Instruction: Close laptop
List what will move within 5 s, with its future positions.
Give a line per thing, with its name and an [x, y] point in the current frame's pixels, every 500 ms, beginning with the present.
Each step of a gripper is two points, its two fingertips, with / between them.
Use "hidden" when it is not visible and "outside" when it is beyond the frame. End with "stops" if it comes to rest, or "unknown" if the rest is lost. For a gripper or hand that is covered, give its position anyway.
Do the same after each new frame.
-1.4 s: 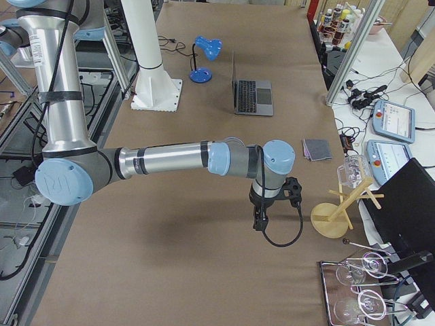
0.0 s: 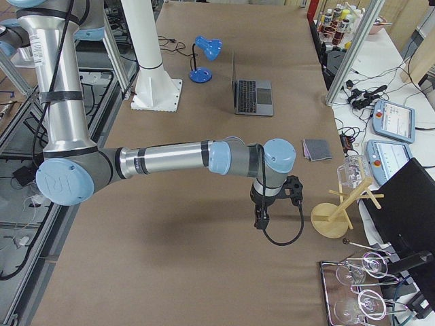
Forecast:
left gripper: [260, 229]/[262, 225] [266, 218]/[267, 215] [272, 207]/[273, 204] [278, 184]/[280, 181] [272, 152]/[273, 150] [253, 126]/[254, 123] [236, 104]/[237, 102] [226, 99]/[227, 97] [216, 94]/[218, 92] [217, 90]/[218, 88] [224, 87]/[225, 85]
right gripper: outside outside outside outside outside outside [244, 40]/[246, 39] [236, 42]/[238, 41] [229, 44]/[230, 43] [225, 47]/[227, 46] [225, 50]/[226, 49]

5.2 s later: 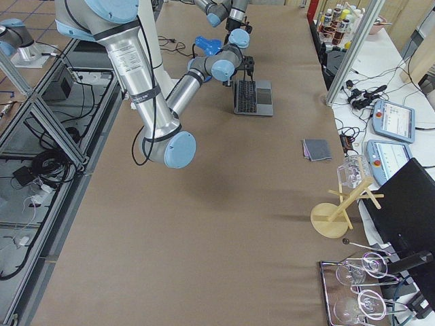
left gripper: [226, 86]/[228, 84] [231, 85]/[233, 83] [236, 84]/[238, 82] [246, 83]/[248, 81] [254, 88]/[255, 86] [261, 93]/[263, 91] [267, 99]/[269, 97] [268, 103]/[270, 101] [270, 103]/[271, 101] [276, 109]/[278, 107] [283, 116]/[284, 114]
right gripper: [225, 52]/[226, 50] [228, 51]/[229, 50] [230, 50]/[232, 49] [239, 52]/[240, 50] [246, 59]/[248, 57] [254, 66]/[255, 65] [260, 73]/[261, 72] [261, 77]/[262, 76] [262, 72]/[264, 70] [267, 45]/[269, 44] [273, 18]/[275, 17]

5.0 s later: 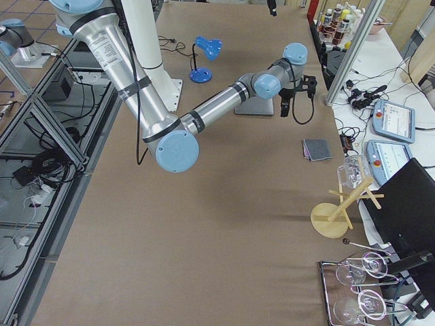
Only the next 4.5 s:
left gripper: [283, 117]/[285, 115] [279, 170]/[282, 167] [275, 210]/[278, 207] [271, 215]/[273, 212] [266, 220]/[268, 217] [263, 224]/[265, 220] stops

